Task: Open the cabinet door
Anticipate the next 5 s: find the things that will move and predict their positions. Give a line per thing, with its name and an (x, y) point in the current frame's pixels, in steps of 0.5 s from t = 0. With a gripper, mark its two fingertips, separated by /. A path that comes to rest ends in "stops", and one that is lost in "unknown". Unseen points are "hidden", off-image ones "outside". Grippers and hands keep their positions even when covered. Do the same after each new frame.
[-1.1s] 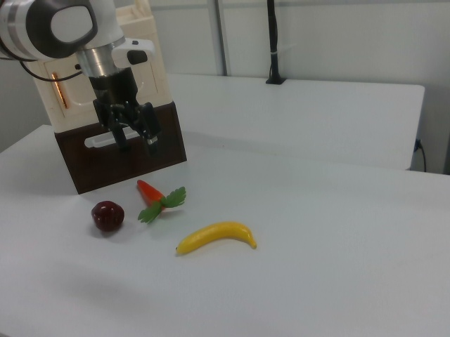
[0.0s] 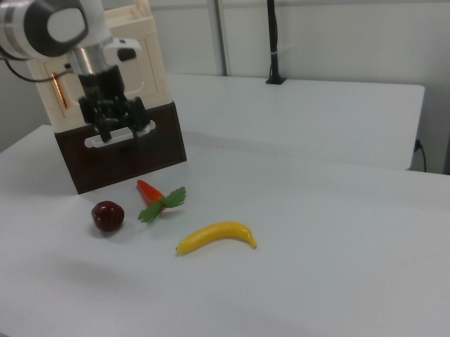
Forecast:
gripper: (142, 145)/(111, 141) (115, 99)/(82, 97) (96, 96)/(64, 99) (81, 94)/(52, 100) (71, 93)/(50, 98) (66, 94)/(56, 96) (65, 94)/(60, 95) (65, 95)/(60, 96) (68, 99)/(61, 101) (94, 105)/(66, 109) (80, 73)/(49, 77)

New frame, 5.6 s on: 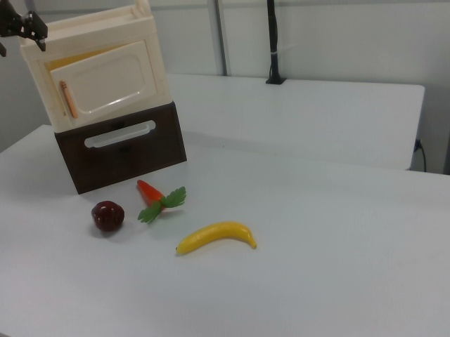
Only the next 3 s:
cream cabinet door with copper handle: (106, 82) (106, 82) (127, 82) (148, 82) (170, 82) (175, 79) (180, 77)
gripper: (44, 48)/(7, 53) (57, 65)/(22, 69) (77, 78)/(42, 82) (112, 89)/(78, 90) (146, 104)/(112, 102) (164, 141)/(132, 139) (163, 156)/(132, 152)

